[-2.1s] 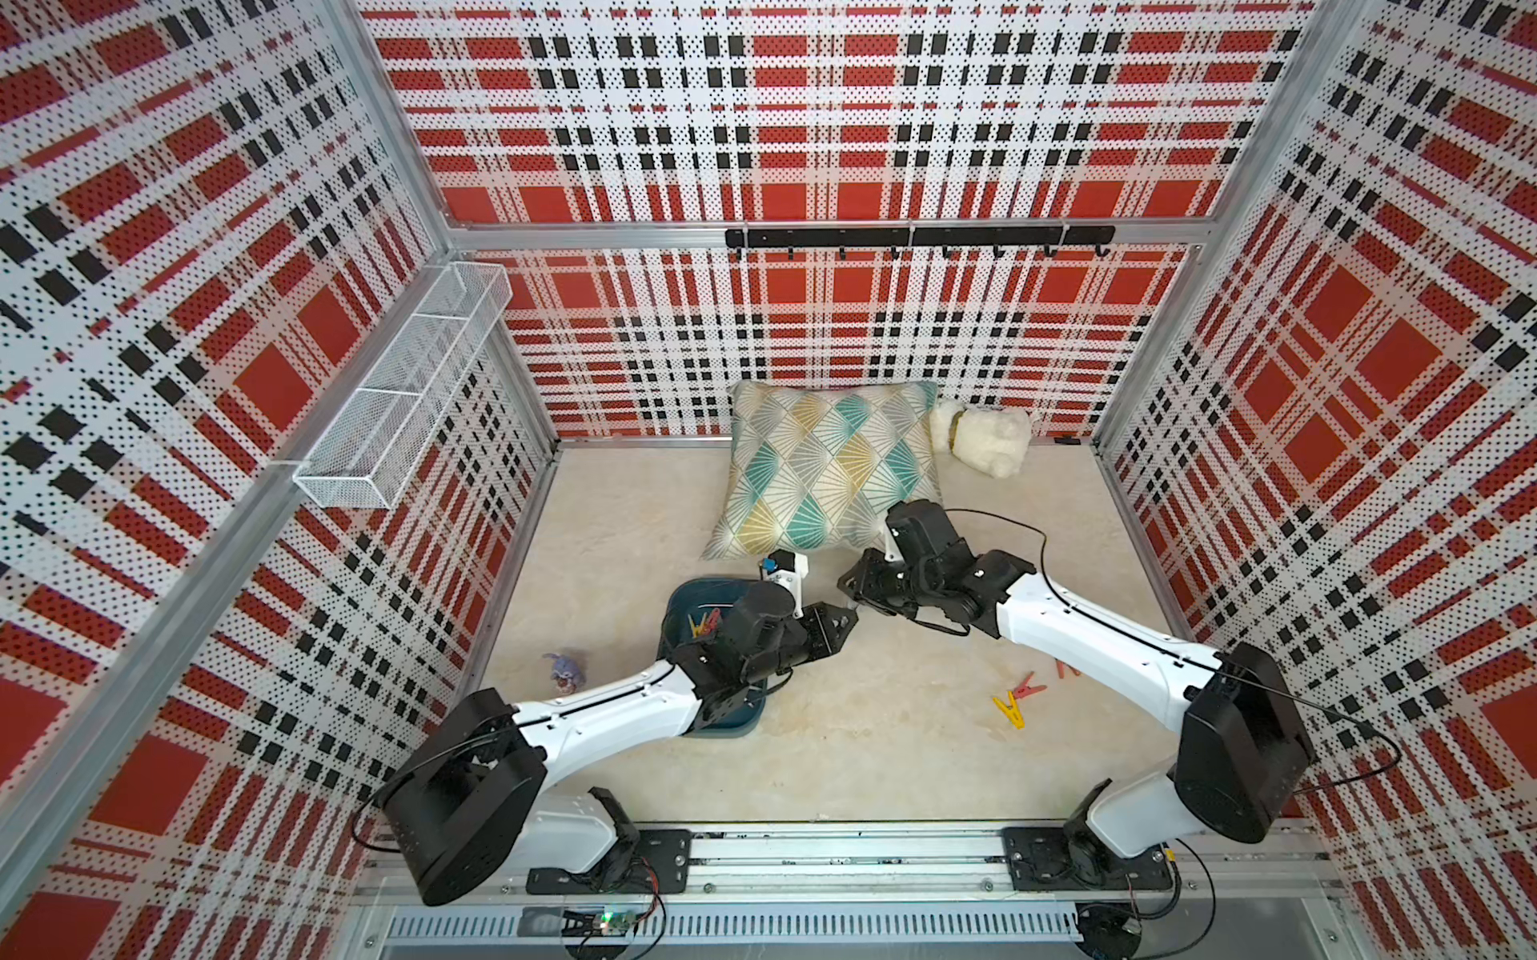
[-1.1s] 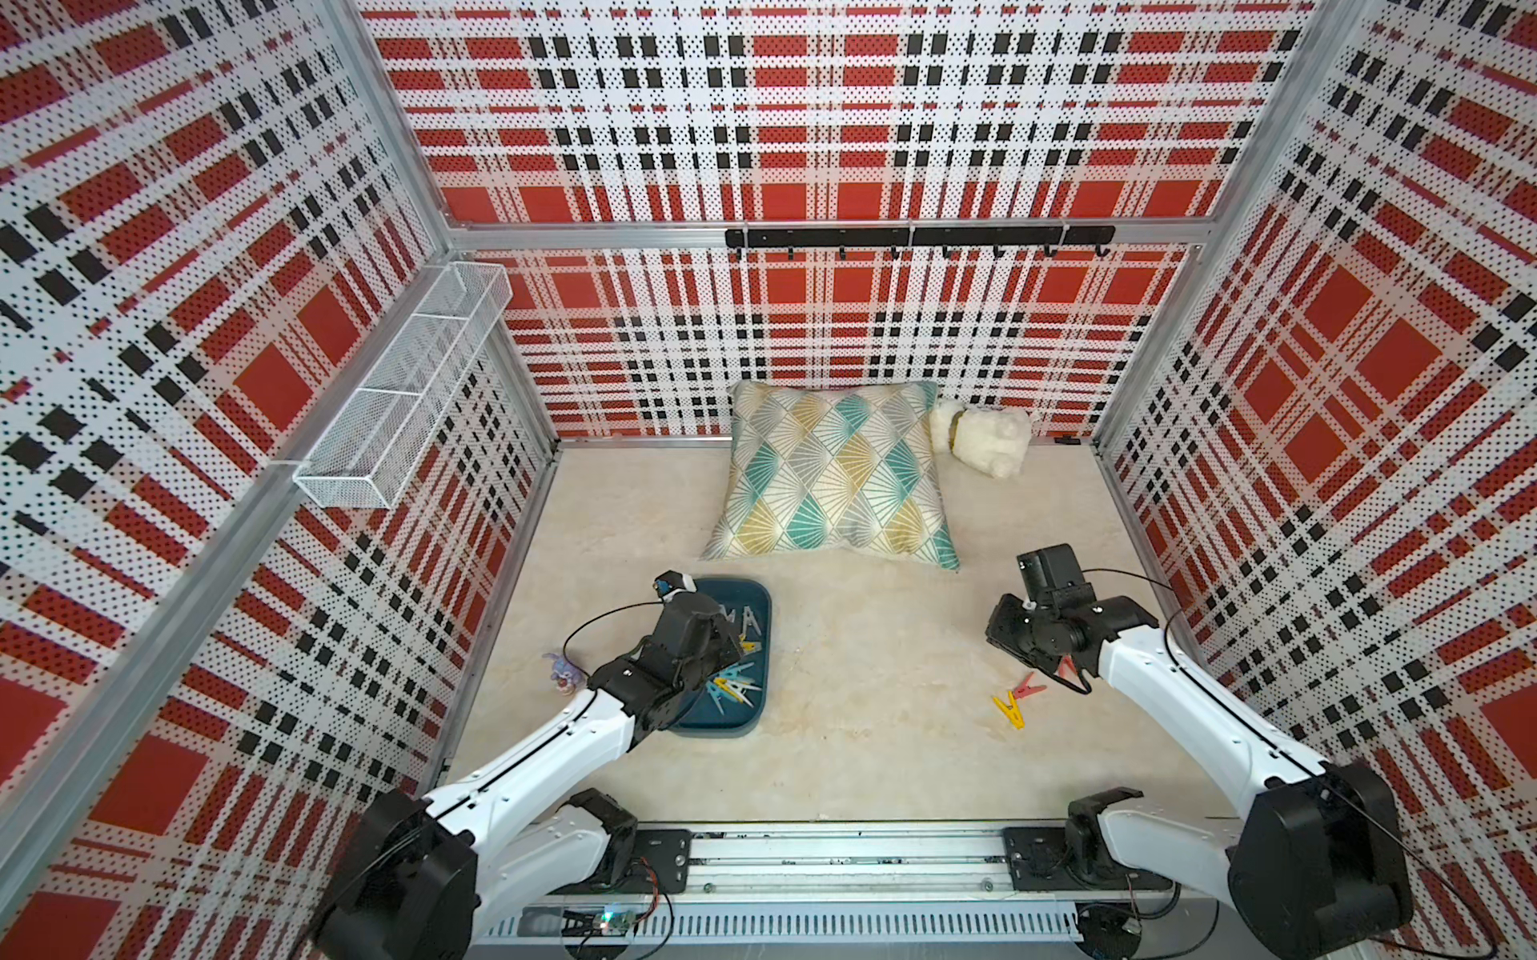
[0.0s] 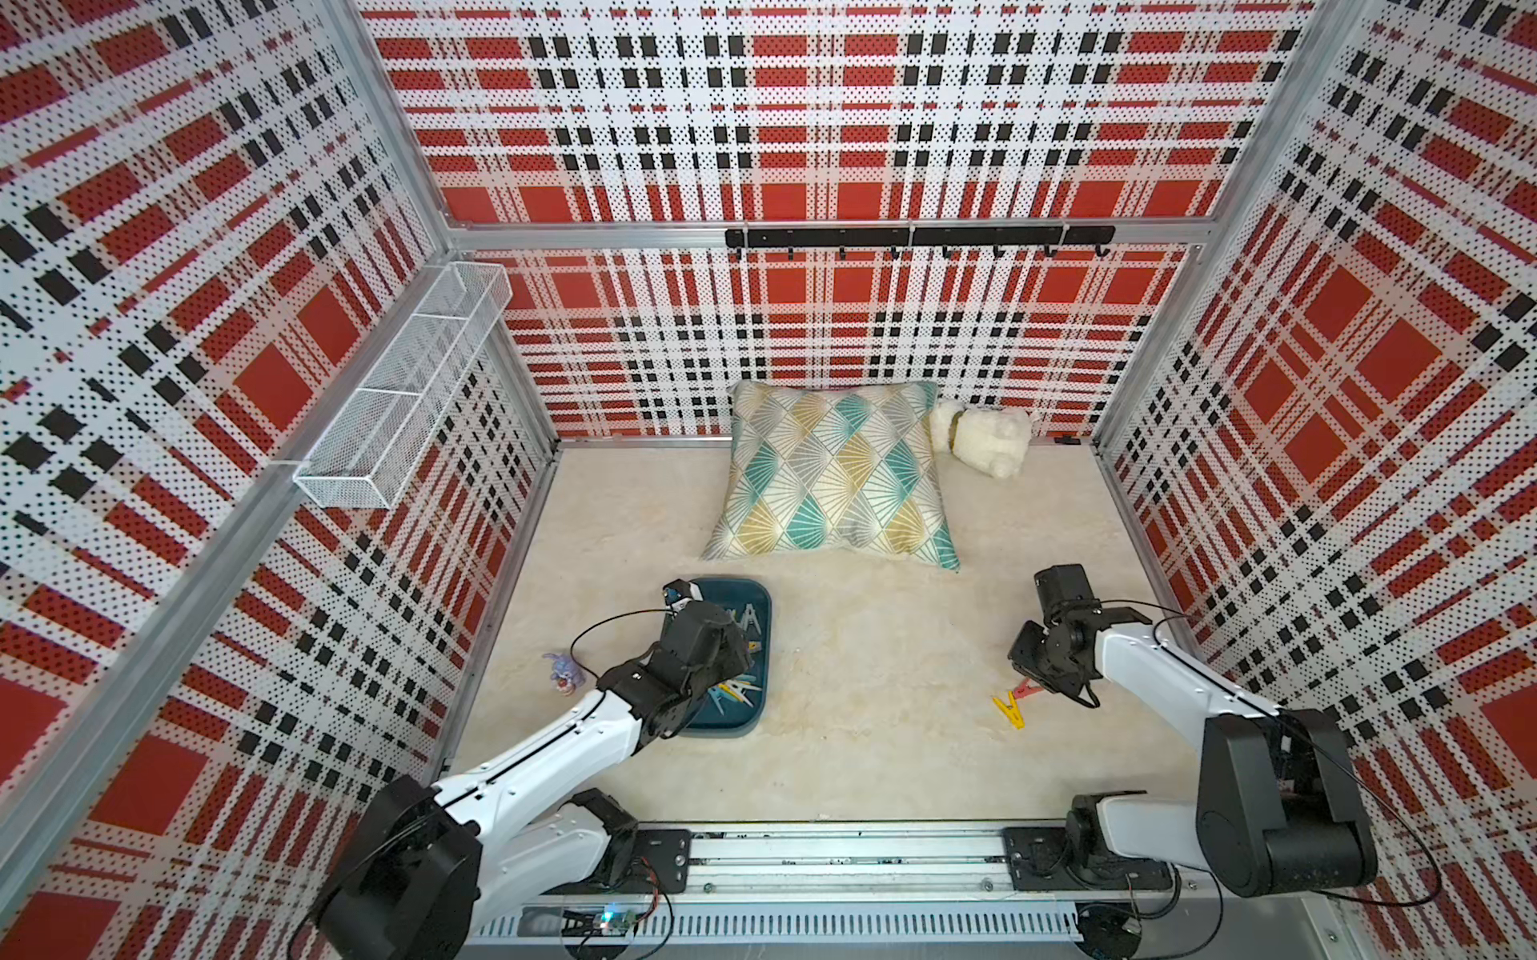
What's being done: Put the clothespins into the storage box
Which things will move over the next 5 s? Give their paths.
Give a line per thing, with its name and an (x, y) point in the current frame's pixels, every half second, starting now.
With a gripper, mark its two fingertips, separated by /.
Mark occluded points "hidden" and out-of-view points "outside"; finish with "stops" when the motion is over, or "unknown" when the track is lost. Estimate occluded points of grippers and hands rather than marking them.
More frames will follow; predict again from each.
red clothespin: (1025, 689) (1023, 677) (1027, 686) (1020, 673) (978, 636) (904, 607) (859, 604) (831, 608) (788, 609) (745, 610) hidden
robot's left gripper: (713, 651)/(746, 637) (722, 649)/(754, 636) (729, 644)/(760, 631) (734, 640)/(766, 627) (785, 627)/(815, 616) (847, 642)/(877, 633) (849, 636)/(874, 627) (846, 626)/(853, 624) (833, 633)/(840, 630) (744, 627)/(752, 623) (706, 658)/(740, 644)
robot's right gripper: (1023, 665)/(1036, 673) (1023, 658)/(1033, 664) (1021, 663)/(1030, 669) (1019, 667)/(1022, 669) (985, 611)/(988, 613) (891, 584)/(893, 585) (846, 588)/(849, 590) (840, 592)/(842, 593) (852, 571)/(878, 580) (949, 648)/(975, 652) (985, 674)/(1008, 679)

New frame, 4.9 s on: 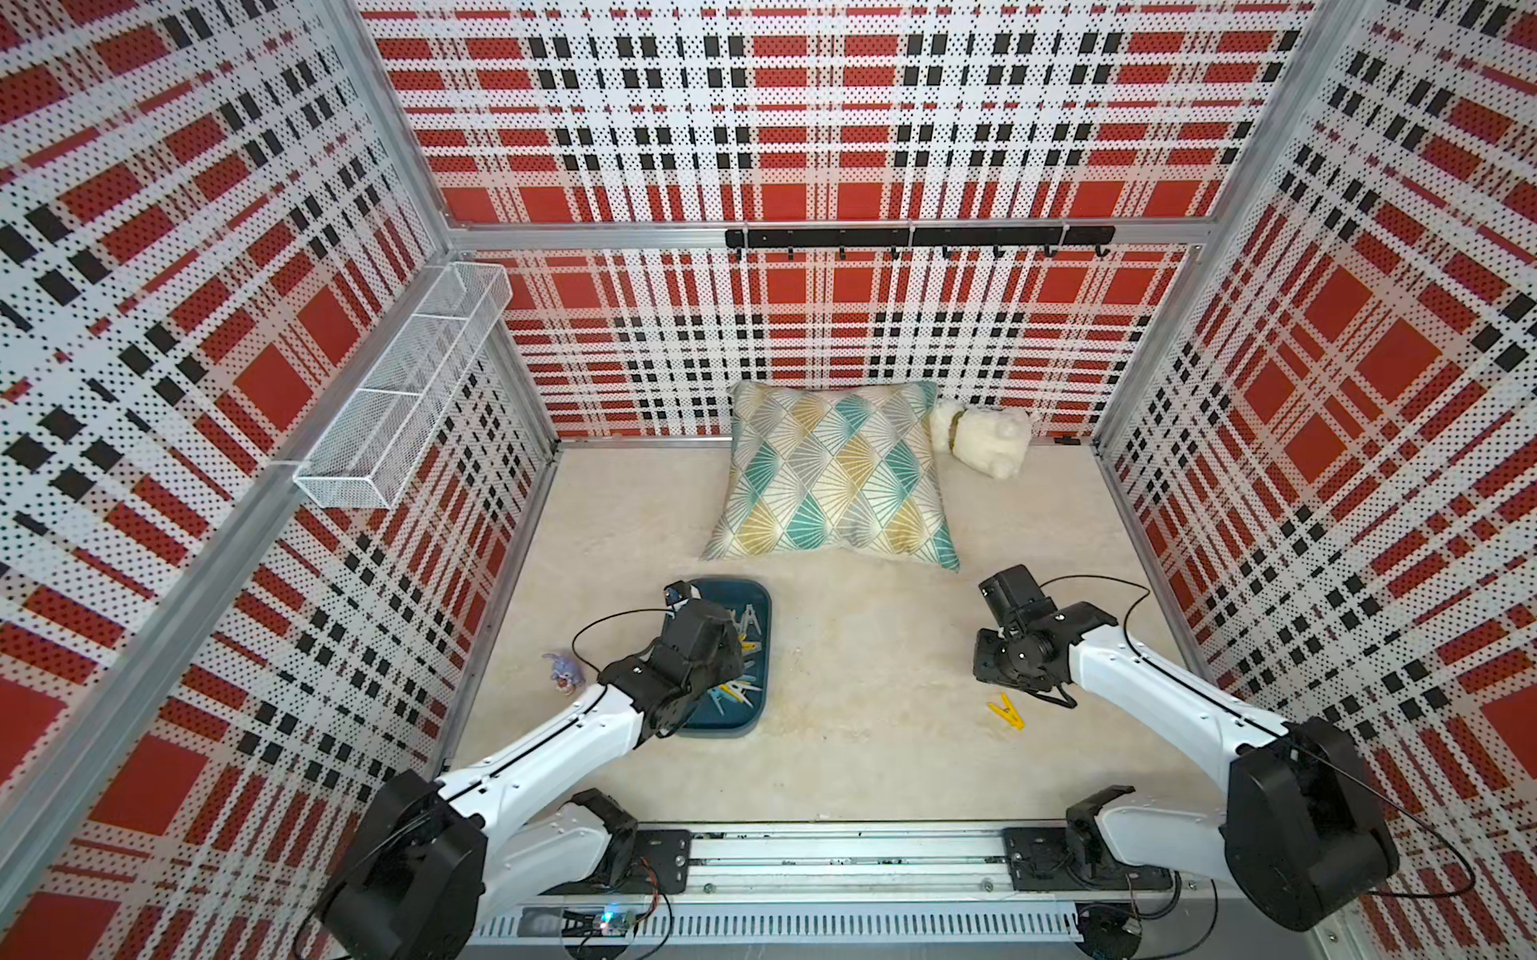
yellow clothespin: (1009, 710) (1009, 710) (999, 718) (985, 694) (920, 643) (857, 624) (826, 624) (816, 623) (774, 621) (728, 638) hidden
robot's left gripper: (711, 655)/(738, 644) (711, 660)/(746, 646) (723, 656)/(756, 645) (751, 645)/(784, 633) (793, 635)/(821, 624) (817, 649)/(844, 639) (822, 640)/(840, 634) (826, 636)/(834, 633) (775, 632)/(783, 628) (718, 659)/(726, 654) (693, 680)/(739, 655)
robot's right gripper: (981, 666)/(1005, 672) (992, 684)/(1013, 690) (1000, 698)/(1011, 701) (992, 677)/(995, 678) (925, 627)/(928, 628) (854, 607)/(856, 608) (827, 614)/(830, 615) (825, 612)/(836, 616) (886, 588)/(900, 594) (1014, 625)/(1029, 635) (1052, 643)/(1066, 652)

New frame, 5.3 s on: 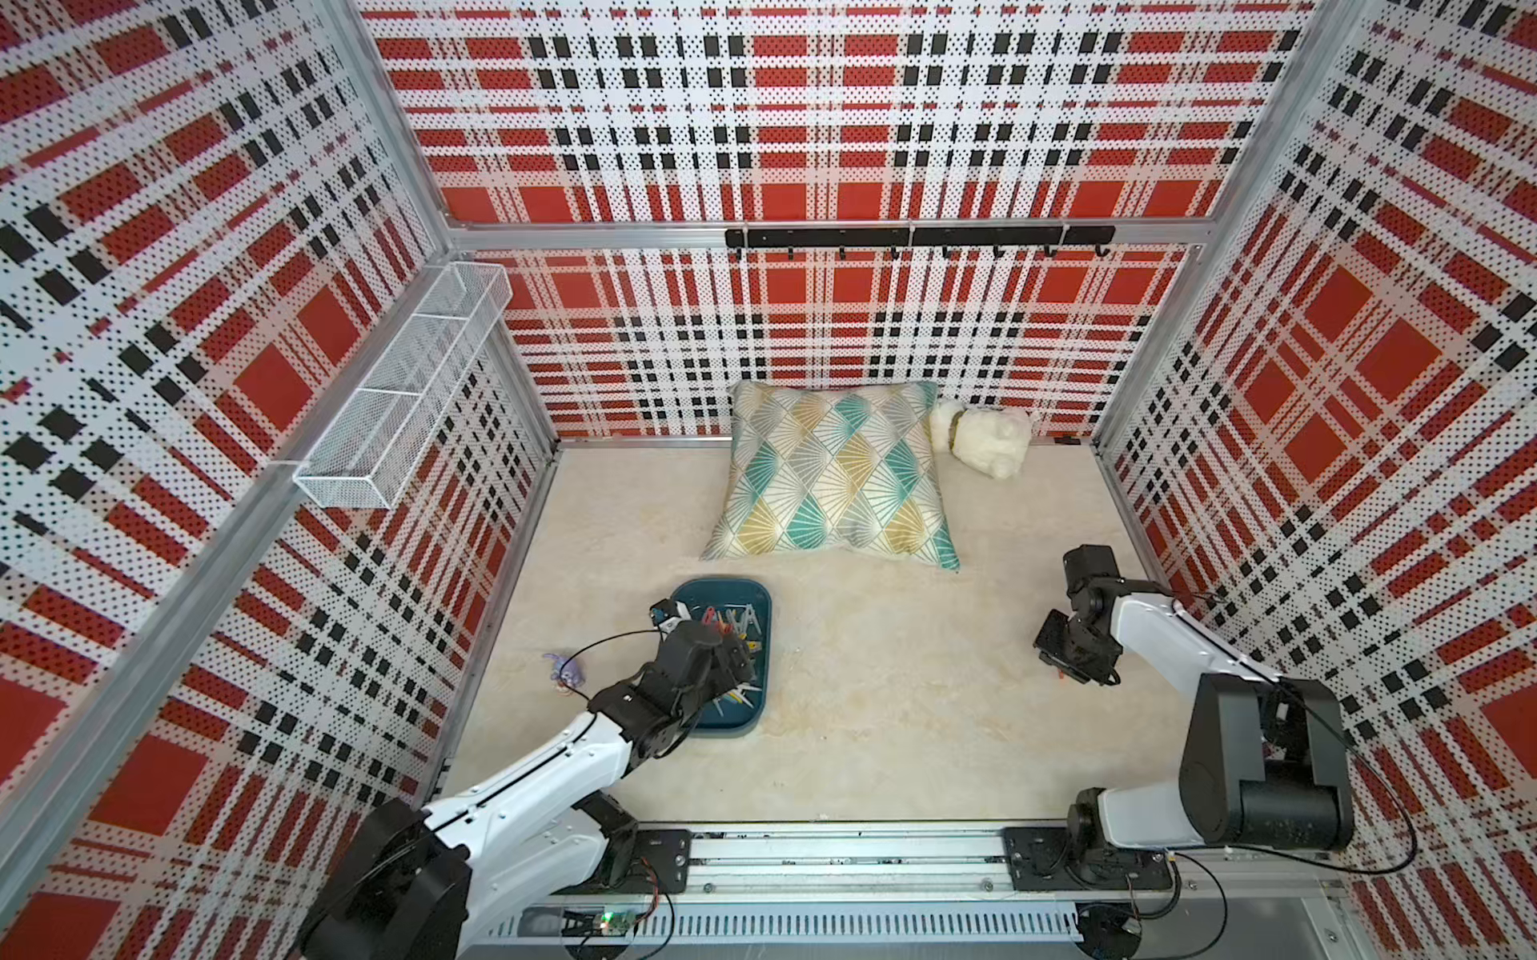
red clothespin: (1064, 662) (1064, 662) (1059, 662) hidden hidden (857, 610) (806, 630) (793, 629) (785, 638) hidden (725, 672)
robot's left gripper: (697, 672)/(745, 647) (709, 658)/(755, 634) (716, 654)/(761, 631) (719, 652)/(764, 630) (740, 638)/(778, 616) (771, 629)/(801, 607) (787, 631)/(808, 614) (800, 621)/(803, 618) (780, 623)/(785, 619) (714, 636)/(721, 631) (686, 656)/(704, 647)
robot's right gripper: (1051, 661)/(1066, 670) (1056, 658)/(1072, 667) (1050, 664)/(1063, 670) (1043, 662)/(1048, 664) (968, 621)/(973, 622) (861, 628)/(865, 628) (805, 647)/(808, 647) (793, 648)/(796, 648) (804, 634)/(823, 630) (861, 607)/(882, 608) (887, 603)/(911, 604)

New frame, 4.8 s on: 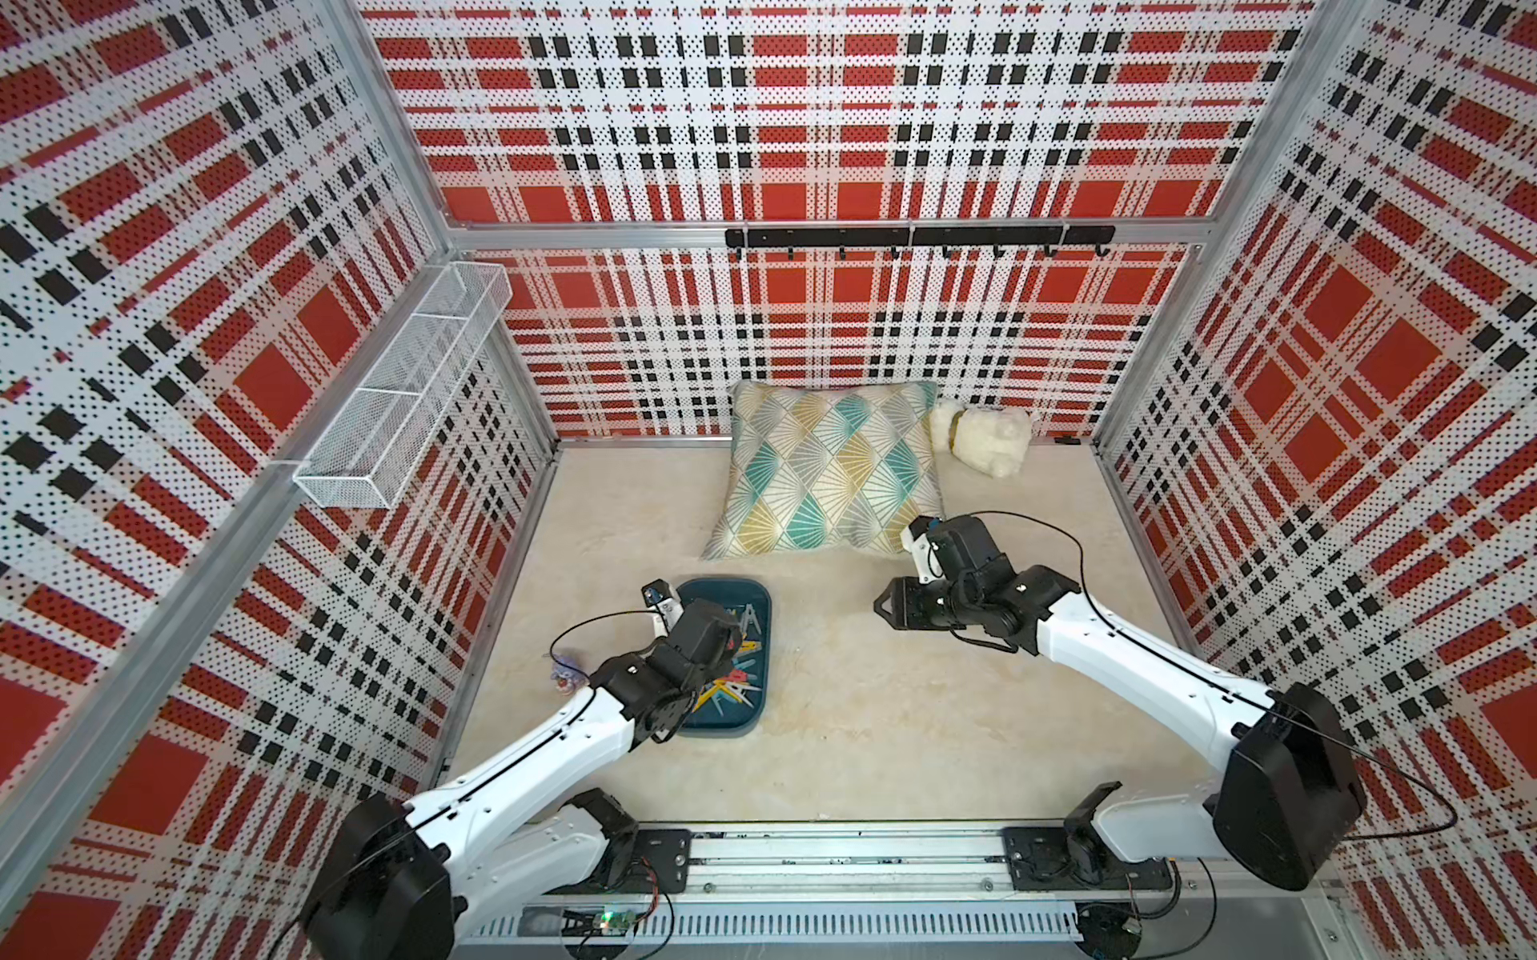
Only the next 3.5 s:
robot's left gripper: (697, 648)/(705, 644) (668, 631)/(704, 612) (645, 553)/(687, 531) (571, 541)/(629, 510) (544, 607)/(605, 576) (571, 593)/(632, 572) (571, 570)/(632, 549) (571, 570)/(632, 549)
robot's right gripper: (875, 606)/(896, 607) (913, 587)/(942, 590) (1003, 517)/(1060, 539) (1040, 488)/(1113, 503) (1034, 560)/(1102, 571) (1009, 567)/(1072, 572) (1012, 552)/(1073, 558) (1011, 554)/(1071, 559)

